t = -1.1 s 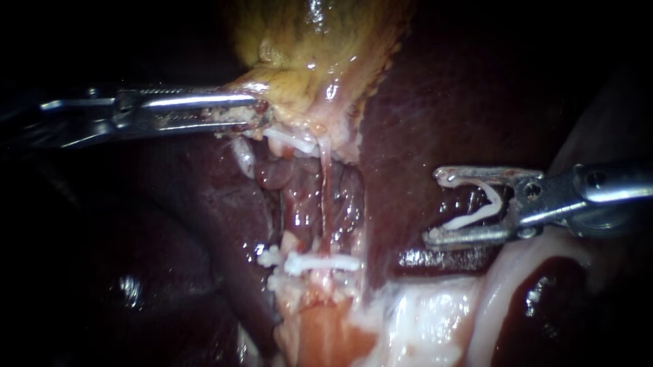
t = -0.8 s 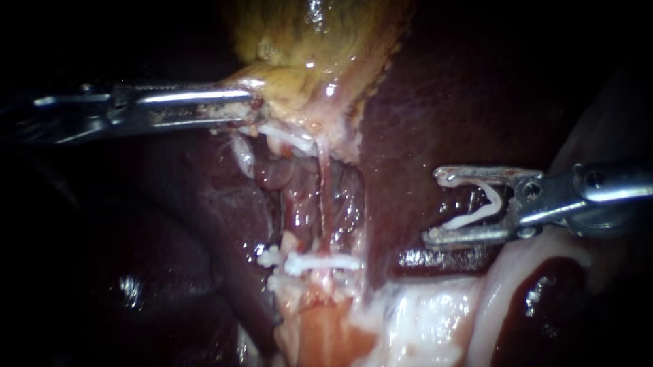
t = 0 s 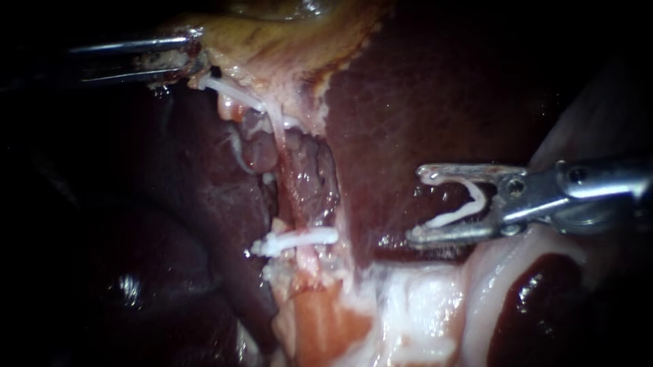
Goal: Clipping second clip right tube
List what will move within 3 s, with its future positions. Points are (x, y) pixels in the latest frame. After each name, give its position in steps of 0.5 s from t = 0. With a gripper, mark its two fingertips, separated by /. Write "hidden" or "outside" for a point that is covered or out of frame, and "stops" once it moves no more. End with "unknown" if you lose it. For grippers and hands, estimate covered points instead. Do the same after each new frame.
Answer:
white surgical clip: (456, 202) (386, 210) (313, 217) (300, 261) (294, 268) stops
left gripper: (201, 40)/(206, 67) (205, 46)/(211, 72) (207, 47)/(213, 73) stops
right gripper: (418, 172)/(408, 239) (352, 183)/(337, 243) (286, 192)/(259, 251) (261, 239)/(253, 301) (252, 251)/(247, 305) (252, 265)/(250, 299) (253, 277)/(254, 294)

